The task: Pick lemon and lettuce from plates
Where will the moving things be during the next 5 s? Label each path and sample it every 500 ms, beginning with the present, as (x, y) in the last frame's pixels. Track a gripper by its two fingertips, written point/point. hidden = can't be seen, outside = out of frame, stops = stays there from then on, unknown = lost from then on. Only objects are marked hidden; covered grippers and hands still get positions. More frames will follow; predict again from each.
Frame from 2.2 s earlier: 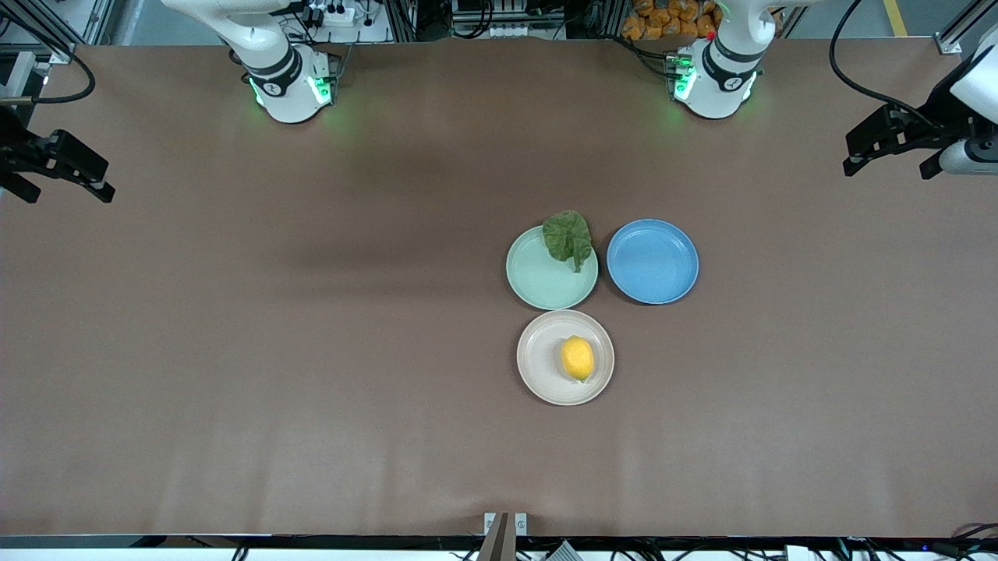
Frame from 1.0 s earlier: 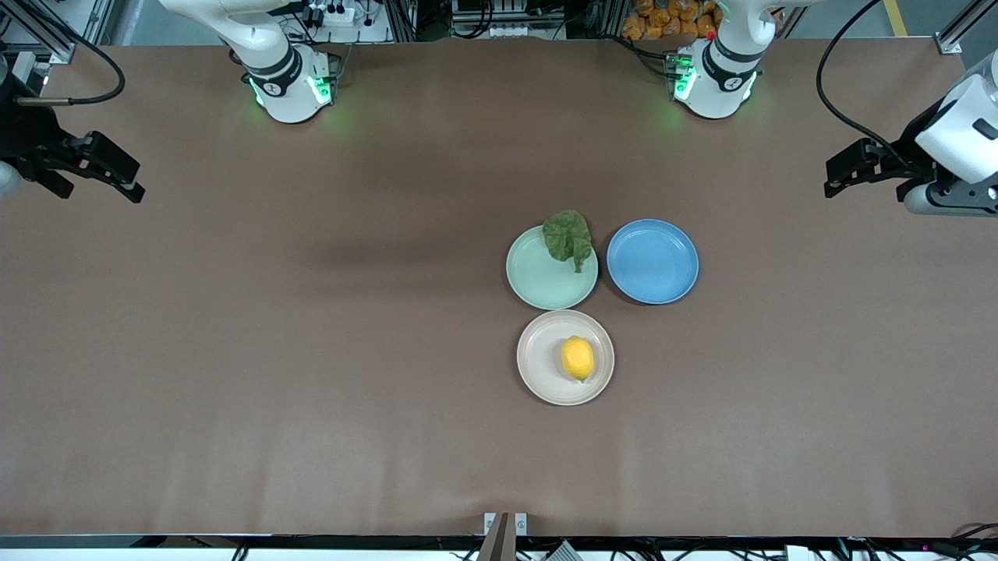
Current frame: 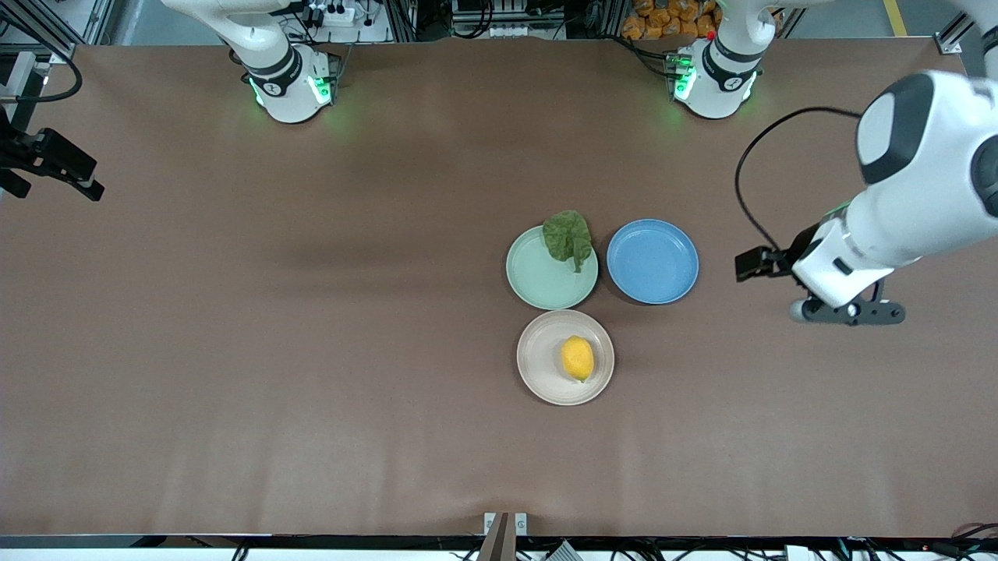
yellow lemon: (577, 358) (577, 358) (577, 358) (577, 358) (577, 358) (577, 359) (582, 364) (613, 364) (684, 345) (736, 331) (782, 318)
robot's left gripper: (740, 276)/(795, 279) (693, 315)/(744, 315) (616, 347)/(660, 342) (579, 355)/(622, 351) (559, 361)/(600, 356) (559, 365)/(595, 360) (561, 369)/(588, 364) (596, 375)/(624, 367) (673, 354)/(704, 349) (743, 328)/(775, 326) (772, 320)/(803, 320)
robot's right gripper: (29, 192)/(97, 195) (27, 191)/(96, 194) (22, 191)/(90, 195) (24, 191)/(93, 195) (59, 194)/(128, 193) (92, 195)/(160, 191) (212, 211)/(274, 211) (362, 221)/(417, 226) (489, 223)/(533, 228) (532, 237)/(568, 238) (550, 241)/(583, 240)

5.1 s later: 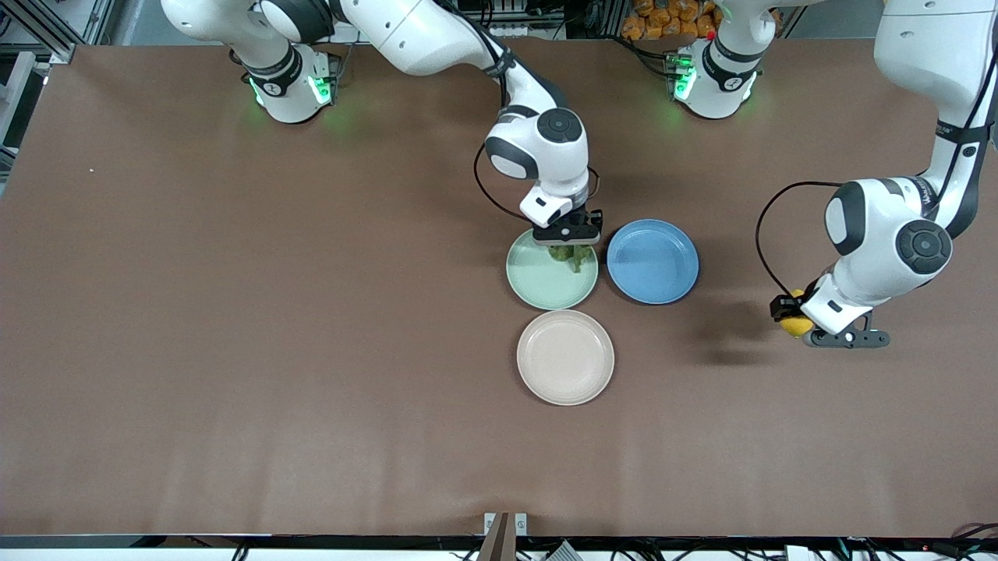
yellow lemon: (795, 315) (814, 313) (815, 321) (804, 328) (802, 327) (801, 324) hidden hidden (801, 324) stops
green lettuce leaf: (568, 238) (572, 242) (567, 249) (474, 265) (266, 287) (217, 319) (251, 346) (263, 344) stops
robot's left gripper: (778, 318)/(809, 319) (797, 317)/(827, 318) (798, 323)/(828, 325) (788, 324)/(833, 327) (788, 327)/(833, 330) (766, 337)/(810, 338) (747, 334)/(791, 335) (757, 286)/(803, 286) (777, 271)/(827, 270) (811, 265)/(867, 263) (834, 230)/(893, 229)
robot's right gripper: (553, 245)/(585, 244) (570, 248)/(582, 247) (571, 254)/(572, 254) (479, 263)/(481, 263) (264, 285)/(266, 285) (205, 321)/(207, 321) (243, 347)/(244, 347) (215, 355)/(237, 359) (115, 313)/(165, 323) (54, 245)/(113, 253) (17, 203)/(85, 204)

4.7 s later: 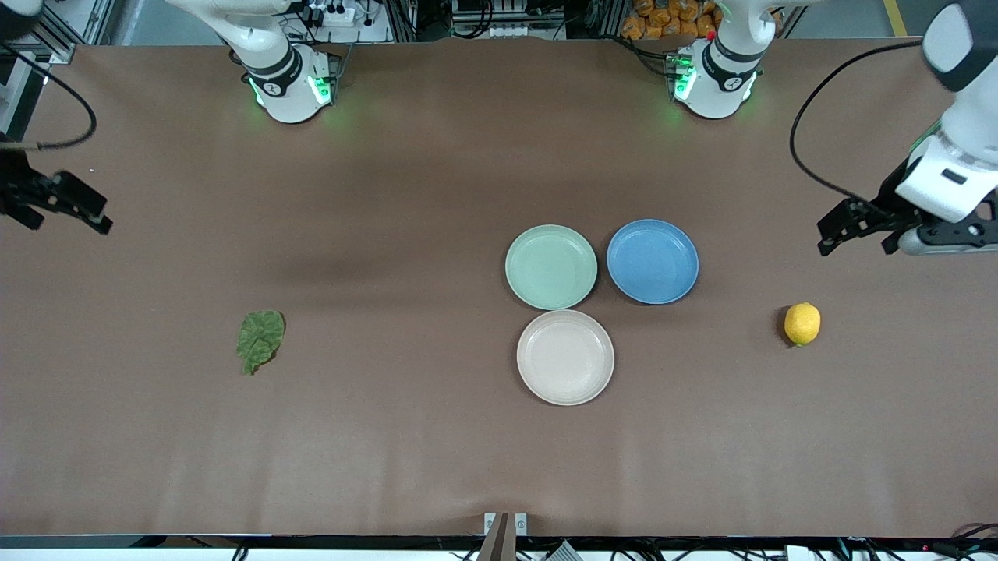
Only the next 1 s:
robot's left gripper: (822, 254)/(881, 251) (839, 220)/(899, 219) (841, 199)/(905, 197)
robot's right gripper: (43, 225)/(106, 230) (17, 201)/(86, 201) (6, 188)/(77, 186)

